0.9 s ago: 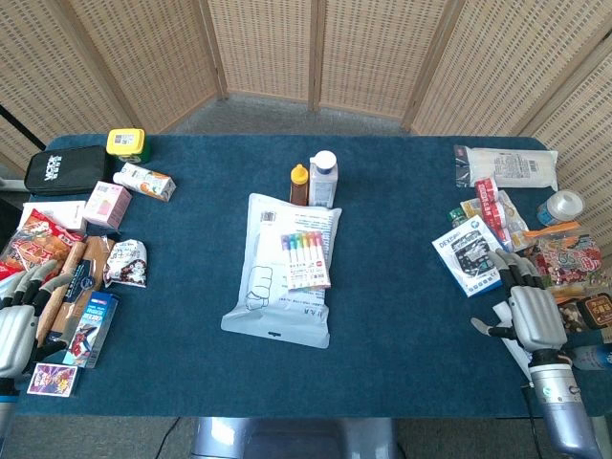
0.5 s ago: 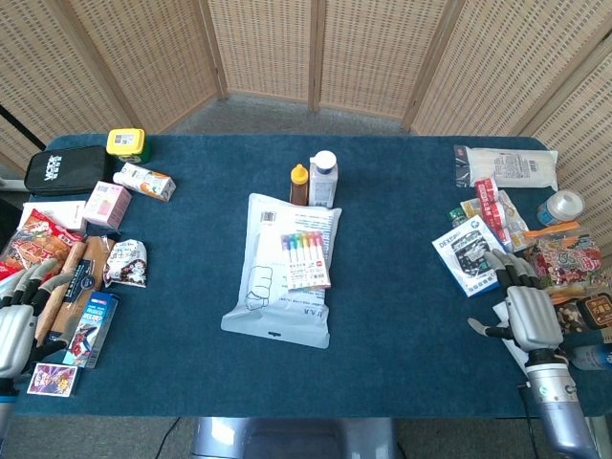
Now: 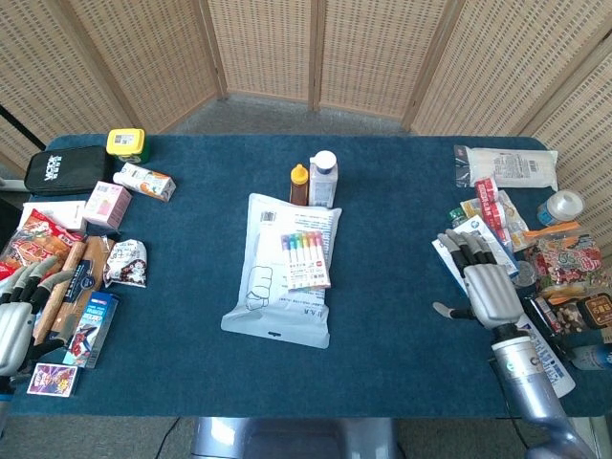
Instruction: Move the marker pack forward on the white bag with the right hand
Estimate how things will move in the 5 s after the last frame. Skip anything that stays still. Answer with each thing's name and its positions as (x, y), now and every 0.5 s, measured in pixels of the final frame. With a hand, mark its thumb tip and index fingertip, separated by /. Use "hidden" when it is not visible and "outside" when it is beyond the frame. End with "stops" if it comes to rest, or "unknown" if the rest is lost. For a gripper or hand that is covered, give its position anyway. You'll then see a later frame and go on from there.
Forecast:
pack of colored markers: (306, 260) (306, 260) (306, 260) (306, 260) (305, 258) (305, 253) (305, 251) (305, 251) (305, 251) (312, 244) (317, 239)
left robot hand: (73, 316)/(75, 273) (70, 313)/(71, 269) (67, 311)/(66, 266) (62, 311)/(61, 265) (60, 312)/(59, 266) (60, 313)/(59, 266) (67, 312)/(65, 265) stops
right robot hand: (433, 304)/(438, 235) (376, 298)/(366, 232) (336, 298)/(319, 233) (321, 300)/(301, 238) (320, 289)/(303, 230) (344, 260)/(330, 201) (332, 275)/(314, 215) (303, 294)/(280, 236) (296, 287)/(275, 229) (314, 272)/(298, 213) (325, 268)/(310, 212)

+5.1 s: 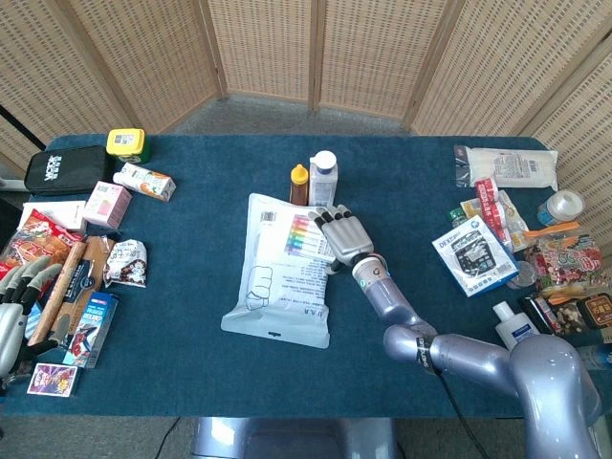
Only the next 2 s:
pack of colored markers: (317, 239) (317, 239) (317, 238) (328, 227) (348, 198)
left robot hand: (65, 317)/(61, 265) (64, 318)/(59, 265) (65, 318)/(59, 265) (70, 316)/(62, 263) (66, 344)/(67, 263)
right robot hand: (325, 270)/(309, 213) (326, 265)/(311, 210) (325, 264)/(315, 210) (338, 254)/(327, 201) (357, 231)/(347, 167)

